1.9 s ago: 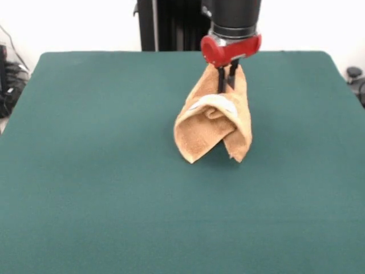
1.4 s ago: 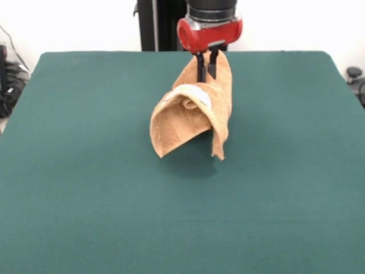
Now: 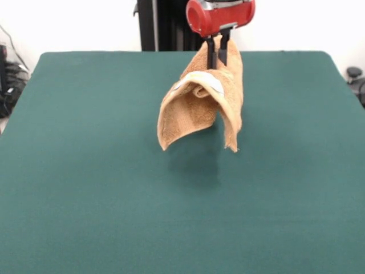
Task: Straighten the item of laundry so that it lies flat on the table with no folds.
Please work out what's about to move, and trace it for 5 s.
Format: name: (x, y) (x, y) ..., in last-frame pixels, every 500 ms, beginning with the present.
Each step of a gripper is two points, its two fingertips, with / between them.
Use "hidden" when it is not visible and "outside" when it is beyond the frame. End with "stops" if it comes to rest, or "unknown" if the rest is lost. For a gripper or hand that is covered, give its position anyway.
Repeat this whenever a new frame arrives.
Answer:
orange towel: (204, 94) (206, 93) (221, 111) stops
gripper: (220, 68)/(220, 68) (223, 67)/(222, 68) (233, 63)/(213, 69) (233, 63)/(214, 69) (247, 66)/(230, 73) (250, 74)/(233, 81) (236, 75)/(219, 82) (213, 79)/(195, 85) (201, 85)/(184, 92) (206, 85)/(190, 92) (210, 84)/(195, 92)

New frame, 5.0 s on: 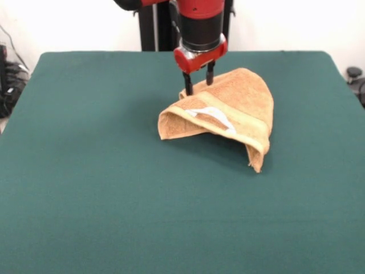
orange towel: (223, 113) (222, 112) (221, 112) (221, 112) (220, 113) (217, 111) (209, 106) (205, 103) (206, 103) (206, 105) (206, 107)
gripper: (210, 84)/(195, 92) (210, 86)/(196, 94) (211, 89)/(197, 97) (203, 95)/(201, 96) (202, 95)/(202, 95) (199, 87)/(199, 87) (175, 62)/(174, 62) (166, 55)/(166, 55) (169, 56)/(168, 57) (174, 56)/(159, 61) (171, 55)/(156, 60)

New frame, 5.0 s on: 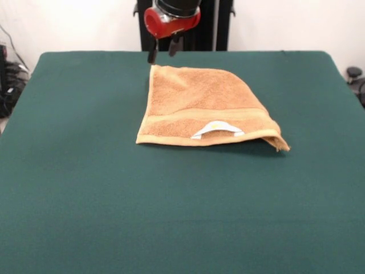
orange towel: (206, 107) (206, 107) (207, 107) (210, 112) (210, 117) (211, 121) (214, 130) (220, 140) stops
gripper: (171, 55)/(156, 60) (178, 74)/(162, 80) (198, 92)/(183, 99) (208, 108)/(192, 116) (208, 113)/(191, 121) (208, 116)/(191, 124) (210, 125)/(193, 133) (215, 137)/(197, 145) (216, 150)/(197, 159) (212, 163)/(192, 171) (214, 168)/(194, 176)

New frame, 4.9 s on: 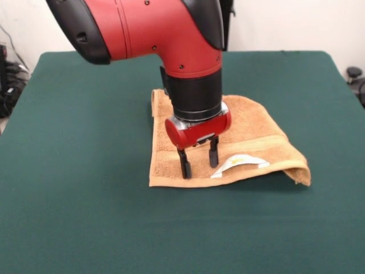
orange towel: (220, 140) (220, 139) (220, 140) (220, 140) (220, 141) (220, 142) (220, 143) (220, 146) (218, 155) (215, 166) (211, 174)
gripper: (214, 167)/(194, 176) (214, 165)/(194, 174) (214, 170)/(194, 178) (214, 171)/(194, 179) (202, 179)/(202, 179) (202, 179)/(202, 179) (202, 179)/(202, 179) (201, 183)/(201, 183) (200, 194)/(200, 194) (192, 207)/(192, 207) (186, 218)/(186, 218)

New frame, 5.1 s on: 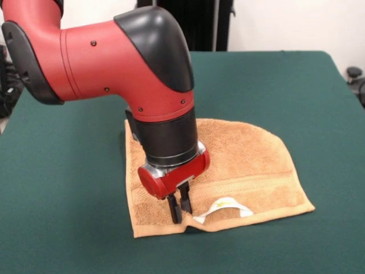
orange towel: (210, 175) (208, 181) (205, 187) (197, 194) (188, 201) (170, 210) (155, 216) (152, 218) stops
gripper: (185, 219)/(185, 219) (183, 224)/(183, 224) (175, 233)/(175, 233) (161, 238)/(161, 238) (143, 245)/(143, 245) (122, 251)/(122, 251) (99, 257)/(99, 257) (110, 249)/(83, 265) (106, 241)/(77, 258) (108, 195)/(81, 211) (139, 168)/(117, 184)

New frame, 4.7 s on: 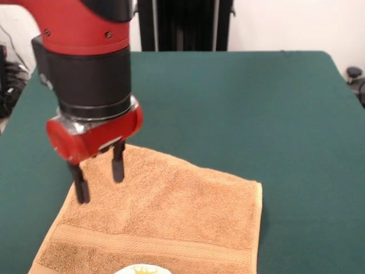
orange towel: (152, 218) (152, 218) (152, 218) (152, 218) (152, 218) (152, 218) (152, 218) (152, 218) (153, 217) (154, 215) (157, 207)
gripper: (118, 180)/(93, 196) (147, 166)/(127, 181) (173, 155)/(156, 171) (191, 150)/(176, 166) (204, 161)/(190, 177) (211, 170)/(197, 186) (213, 183)/(201, 198) (213, 186)/(200, 202) (206, 195)/(206, 195) (206, 192)/(205, 192) (205, 179)/(205, 179)

